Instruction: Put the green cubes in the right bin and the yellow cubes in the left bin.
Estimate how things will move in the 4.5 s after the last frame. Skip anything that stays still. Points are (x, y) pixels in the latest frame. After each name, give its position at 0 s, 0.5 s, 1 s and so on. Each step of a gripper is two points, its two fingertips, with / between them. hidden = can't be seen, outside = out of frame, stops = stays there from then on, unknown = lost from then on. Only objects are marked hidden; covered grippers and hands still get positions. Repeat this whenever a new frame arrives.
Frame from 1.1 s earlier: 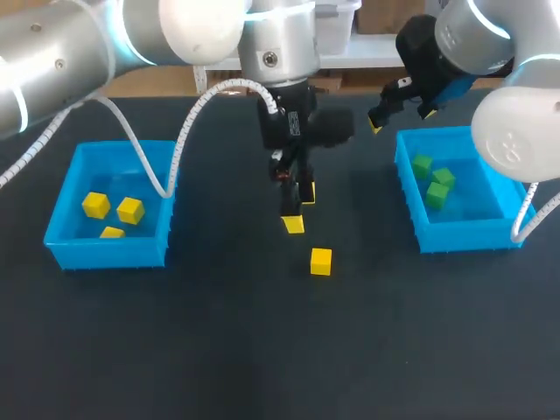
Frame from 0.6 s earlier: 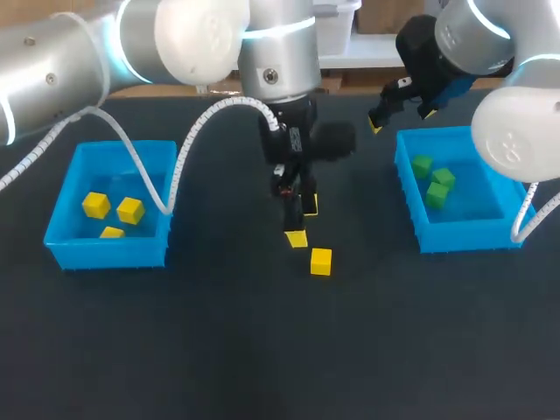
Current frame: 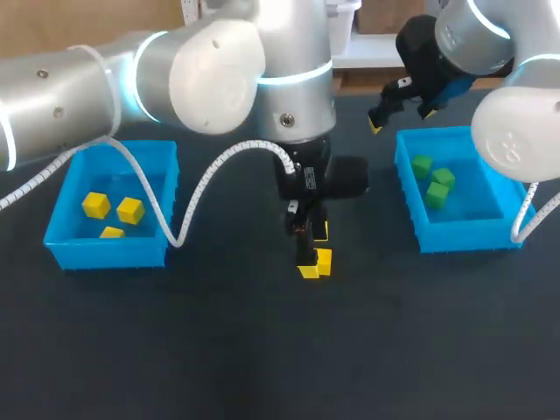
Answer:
yellow cube: (321, 262) (321, 262) (321, 262) (316, 260) (308, 253) (273, 193) (221, 148) (166, 136) (132, 155) (118, 170)
robot's left gripper: (319, 240)/(310, 273) (320, 242)/(317, 282) (324, 250)/(321, 292) (323, 267)/(322, 281) (309, 245)/(310, 260) (279, 182)/(283, 194) (214, 133)/(223, 143) (156, 123)/(167, 132) (123, 150)/(135, 156) (110, 163)/(125, 172)

